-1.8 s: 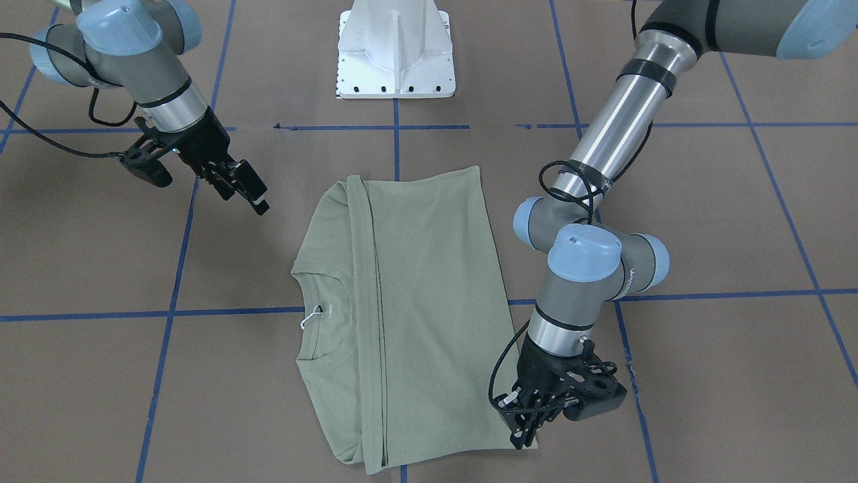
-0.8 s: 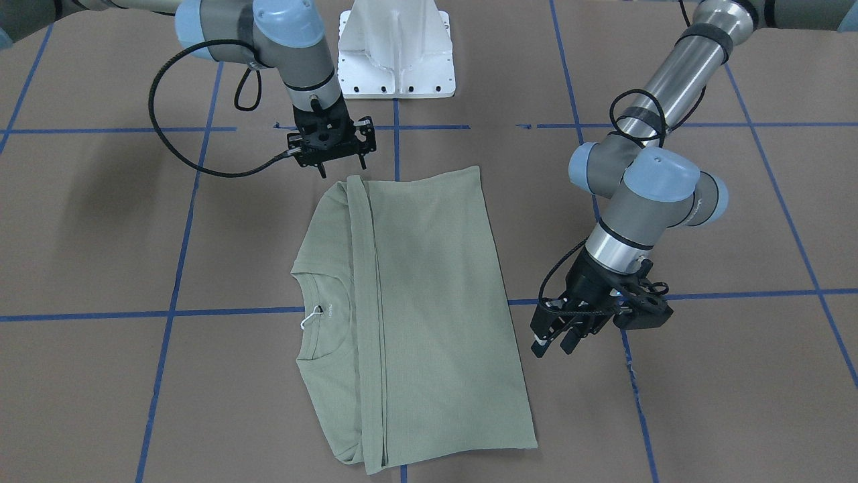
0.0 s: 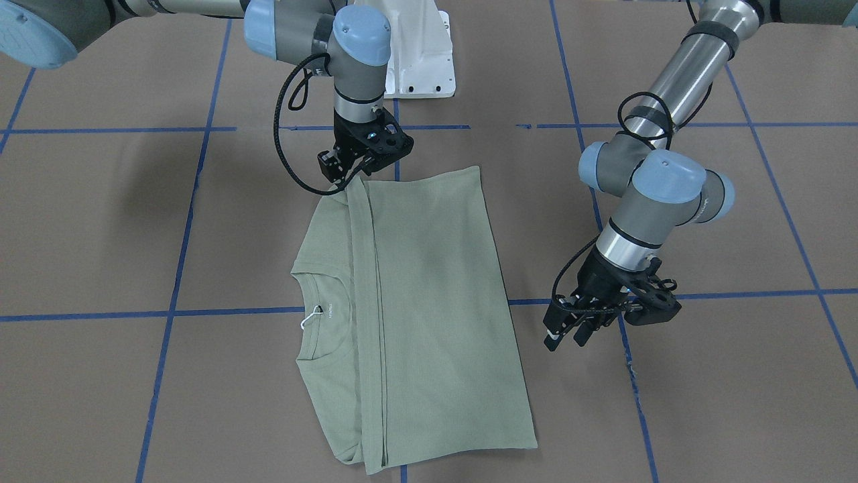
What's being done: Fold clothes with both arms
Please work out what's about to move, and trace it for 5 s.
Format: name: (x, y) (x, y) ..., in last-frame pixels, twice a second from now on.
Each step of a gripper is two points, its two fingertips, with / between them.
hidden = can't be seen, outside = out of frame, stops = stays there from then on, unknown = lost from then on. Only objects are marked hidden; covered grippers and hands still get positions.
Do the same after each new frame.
robot's left gripper: (576, 344)/(549, 349) (573, 341)/(547, 346) (571, 340)/(546, 344) (570, 339)/(544, 344) (561, 336)/(536, 342) (558, 336)/(532, 341) (555, 334)/(530, 338) (553, 331)/(527, 336) stops
robot's right gripper: (366, 174)/(341, 188) (364, 177)/(347, 186) (356, 182)/(356, 182) (328, 182)/(327, 182) (305, 178)/(303, 179) (314, 175)/(284, 186) (323, 199)/(279, 213) (331, 238)/(287, 252) (320, 249)/(276, 265) (290, 256)/(244, 275) (340, 273)/(292, 289)

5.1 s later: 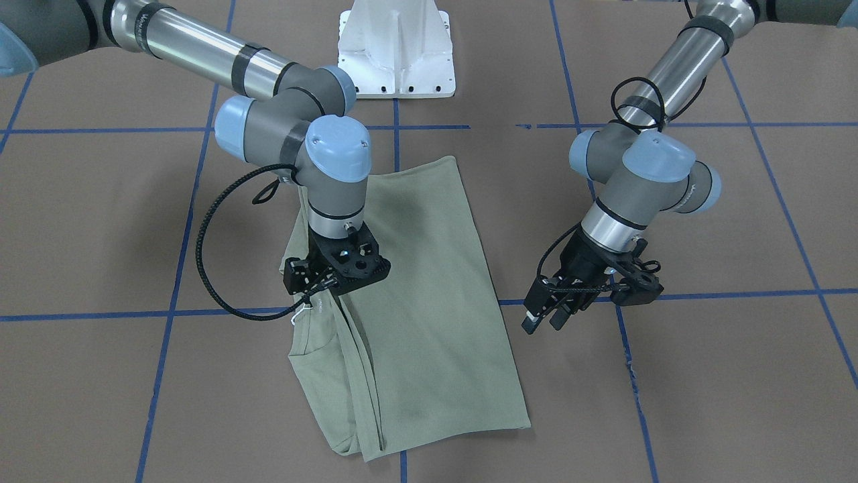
robot's left gripper: (553, 329)/(527, 332) (552, 328)/(526, 332) (552, 328)/(526, 331) (550, 327)/(524, 330) (552, 322)/(527, 325) (551, 317)/(526, 319) (550, 316)/(525, 318) (547, 314)/(521, 315) (545, 312)/(519, 313) (541, 307)/(516, 308) (541, 307)/(515, 307)
robot's right gripper: (352, 282)/(305, 298) (355, 304)/(308, 320) (310, 329)/(260, 347) (306, 338)/(254, 357) (354, 342)/(303, 358) (351, 349)/(302, 364) (287, 381)/(232, 397) (300, 347)/(244, 363) (319, 270)/(267, 275) (345, 220)/(303, 212) (341, 204)/(304, 192)

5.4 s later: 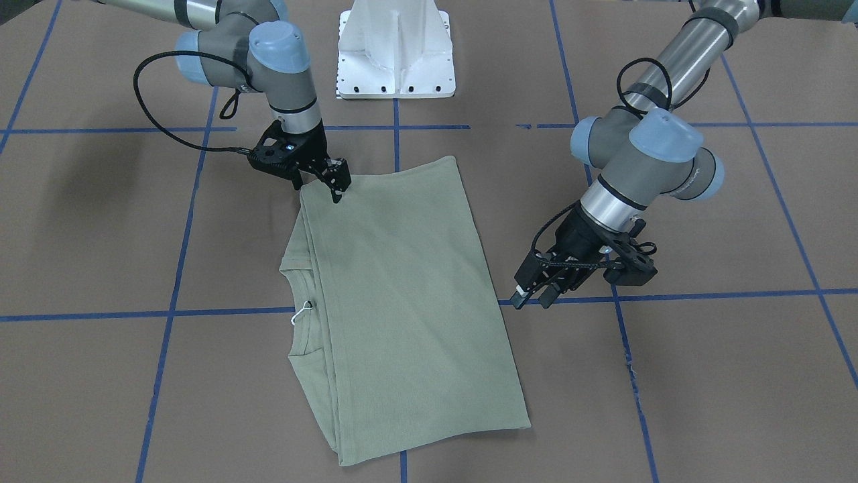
robot's left gripper: (541, 307)/(515, 307) (542, 307)/(516, 307) (542, 306)/(516, 307) (542, 304)/(517, 305) (538, 287)/(514, 287) (496, 203)/(472, 203) (479, 170)/(454, 172) (483, 167)/(459, 170) (475, 161)/(455, 163) (475, 161)/(457, 163) (466, 161)/(461, 161)
robot's right gripper: (337, 201)/(301, 189) (334, 202)/(306, 192) (328, 200)/(315, 196) (327, 196)/(324, 195) (336, 184)/(333, 183) (340, 171)/(337, 170) stops

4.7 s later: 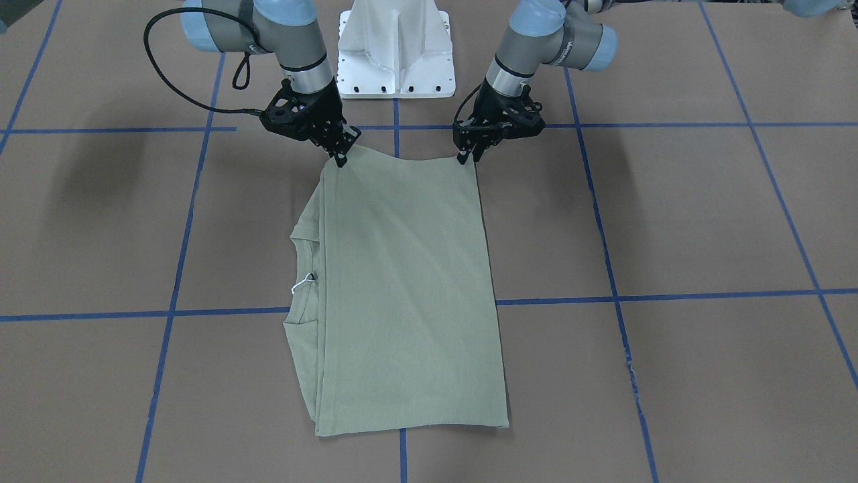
robot's left gripper: (473, 161)/(457, 163) (462, 159)/(461, 159) (454, 124)/(453, 124) (446, 92)/(446, 92) (464, 168)/(463, 167) (482, 251)/(481, 251) (484, 304)/(482, 305) (532, 361)/(516, 364) (564, 334)/(540, 333) (668, 322)/(640, 313) (825, 315)/(787, 302)
robot's right gripper: (342, 165)/(339, 164) (342, 165)/(339, 164) (340, 142)/(337, 141) (330, 125)/(328, 123) (331, 208)/(330, 206) (336, 283)/(334, 281) (340, 319)/(337, 316) (303, 372)/(281, 351) (229, 390)/(189, 366) (78, 358)/(24, 358) outside

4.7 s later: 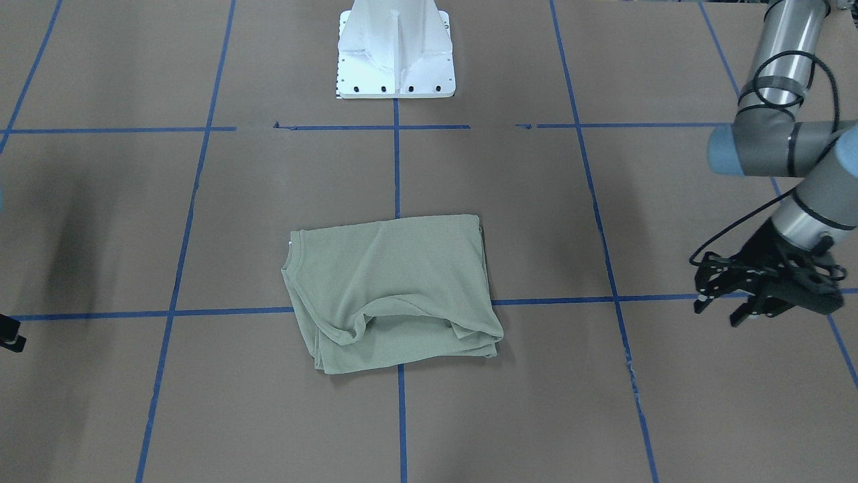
robot's left gripper: (727, 323)/(694, 311) outside outside outside outside outside outside outside stops
robot's right gripper: (23, 346)/outside outside outside outside outside outside stops

